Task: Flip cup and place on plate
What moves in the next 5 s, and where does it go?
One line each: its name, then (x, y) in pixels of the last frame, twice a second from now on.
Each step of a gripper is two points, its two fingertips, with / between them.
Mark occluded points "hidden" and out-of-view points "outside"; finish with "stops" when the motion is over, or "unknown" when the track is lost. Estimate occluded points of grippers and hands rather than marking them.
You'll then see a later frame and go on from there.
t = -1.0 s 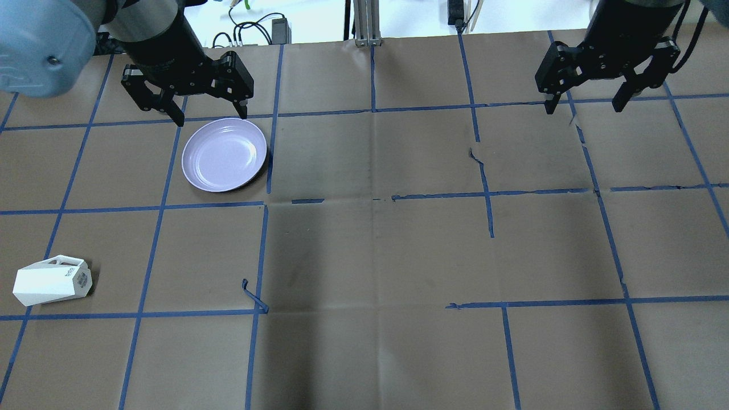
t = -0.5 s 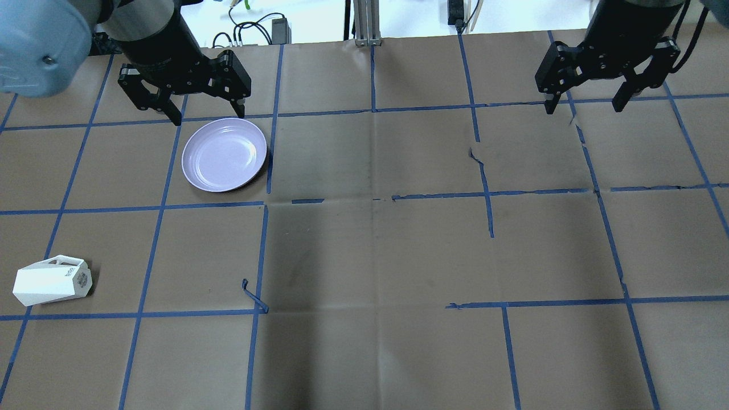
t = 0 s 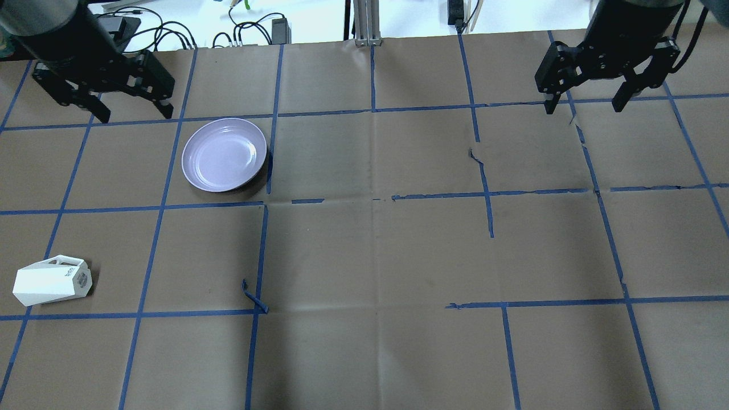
white faceted cup: (52, 280) (52, 280) (52, 280) (52, 280) (52, 280) (52, 280) (51, 279) (49, 278) (47, 277) (35, 242) (21, 202)
robot's left gripper: (113, 117)/(171, 114) outside/(12, 143) outside outside outside (5, 273)/outside (35, 279)/(8, 268) (39, 275)/(21, 268) (25, 266)/(23, 265) outside outside

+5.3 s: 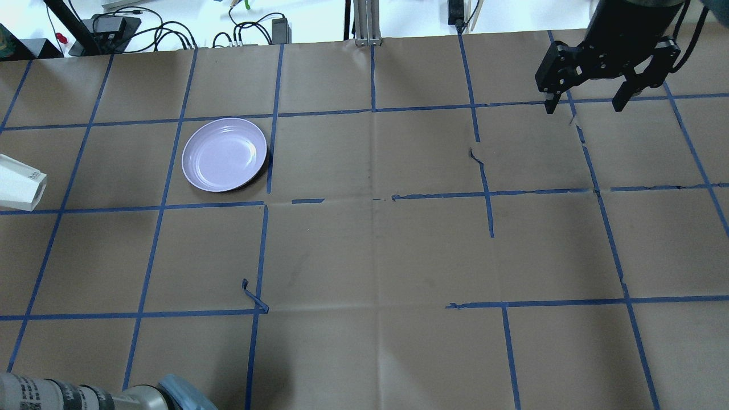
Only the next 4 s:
white faceted cup: (14, 182) (126, 106) (163, 93) (188, 121) (210, 147) (216, 149) stops
robot's left gripper: (14, 144)/(14, 143) (134, 90)/(136, 90) (198, 79)/(201, 79) (214, 111)/(217, 111) (224, 135)/(226, 136) (228, 139)/(230, 139) (209, 125)/(234, 130) (173, 122)/(220, 126) (162, 150)/(219, 146)

